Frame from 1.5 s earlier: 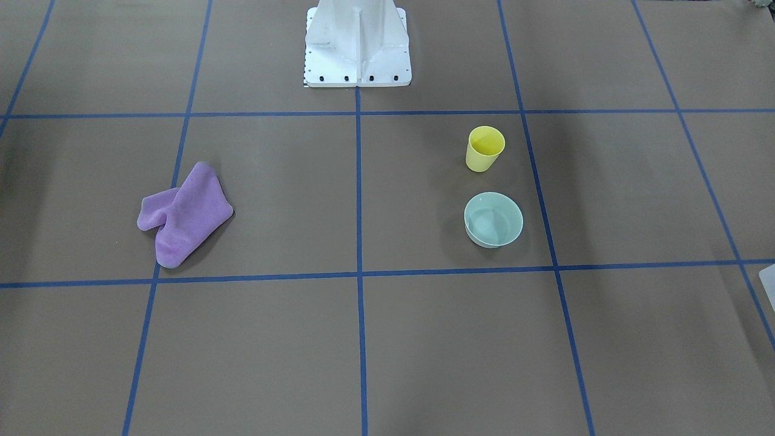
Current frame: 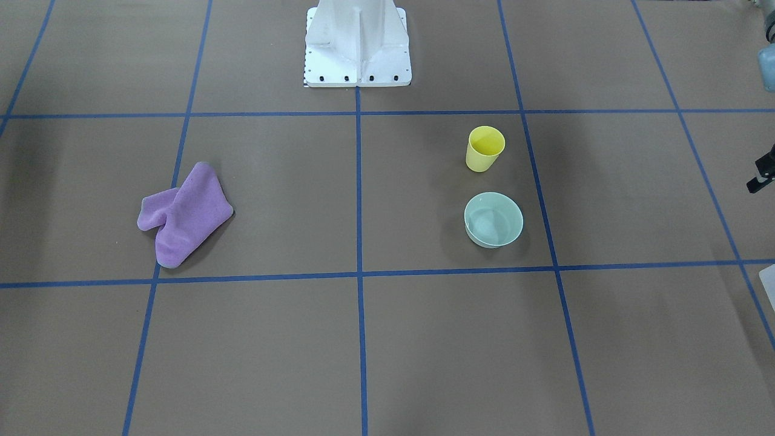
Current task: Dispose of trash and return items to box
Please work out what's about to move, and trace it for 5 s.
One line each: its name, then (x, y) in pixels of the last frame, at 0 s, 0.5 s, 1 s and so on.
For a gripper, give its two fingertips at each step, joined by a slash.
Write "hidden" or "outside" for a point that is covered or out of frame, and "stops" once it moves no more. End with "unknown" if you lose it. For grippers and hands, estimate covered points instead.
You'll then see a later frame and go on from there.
yellow cup: (484, 149) (484, 149) (484, 149) (484, 149) (484, 149) (484, 149) (483, 149) (515, 148) (617, 184) (748, 242) hidden
robot's left gripper: outside/(750, 191) (744, 198)/(700, 187) (620, 164)/(579, 158) (553, 140)/(513, 136) (526, 148)/(489, 145) (519, 150)/(487, 147) (508, 149)/(494, 148) (524, 143)/(523, 143) (647, 180)/(646, 180) outside outside

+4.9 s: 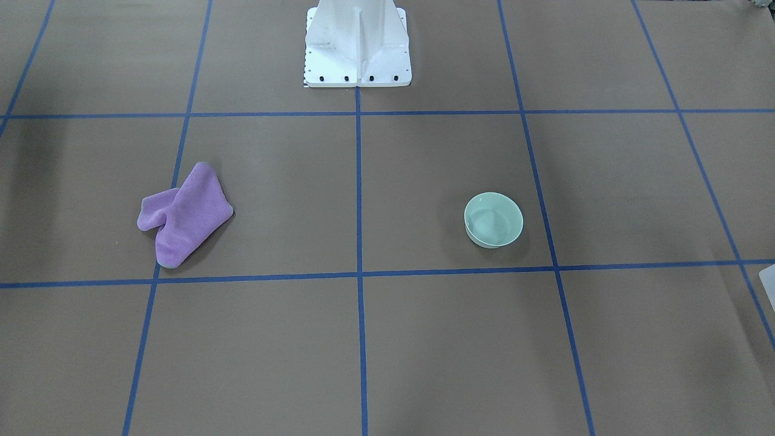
pale green bowl: (493, 219) (493, 219) (493, 219) (493, 219) (493, 219) (493, 219) (493, 219) (493, 219) (503, 220) (526, 222) (539, 223)
robot's left gripper: outside outside outside outside outside outside (703, 255)/(661, 258) (575, 228)/(540, 227) (532, 215)/(504, 213) (520, 215)/(519, 214) (641, 234)/(640, 234)

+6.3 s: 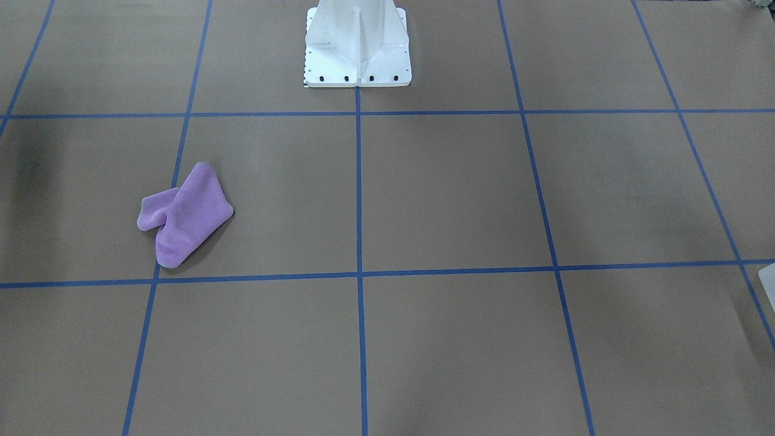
purple cloth: (186, 214) (186, 214) (186, 214) (186, 214) (186, 214) (186, 214) (186, 214) (186, 214) (174, 214) (91, 209) (23, 205)
robot's left gripper: outside outside outside outside outside outside/(764, 285) (676, 221)/(644, 230) (673, 201)/(641, 210) stops
robot's right gripper: outside outside outside outside outside (0, 208)/outside (120, 192)/(70, 195) (196, 206)/(151, 206) (193, 213)/(165, 212) (139, 207)/(138, 206) outside

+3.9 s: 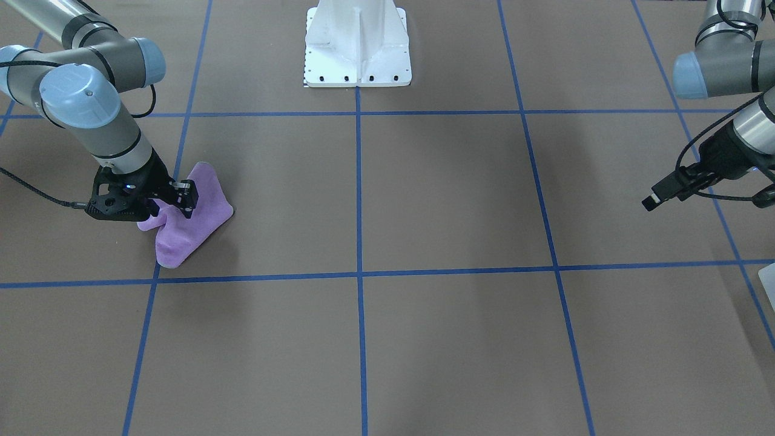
purple cloth: (186, 214) (103, 209) (23, 205) hidden hidden hidden hidden hidden hidden hidden hidden
robot's left gripper: (675, 198)/(643, 208) (676, 198)/(644, 208) (678, 202)/(646, 212) (678, 202)/(646, 212) (677, 203)/(645, 213) (675, 202)/(643, 210) (703, 191)/(662, 185) (759, 179)/(712, 171) (769, 174)/(721, 169) outside/(728, 166) outside/(729, 160)
robot's right gripper: (196, 213)/(161, 211) (154, 208)/(152, 208) outside outside outside outside outside outside outside outside outside

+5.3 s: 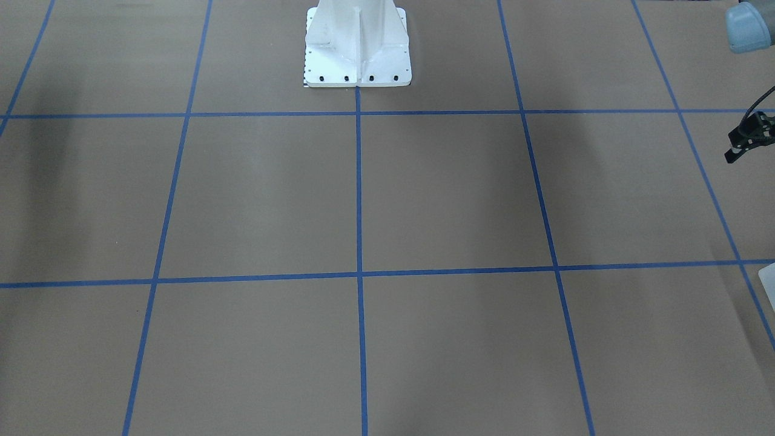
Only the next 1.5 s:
robot's left gripper: outside/(729, 160) outside/(727, 160) outside/(743, 165) outside

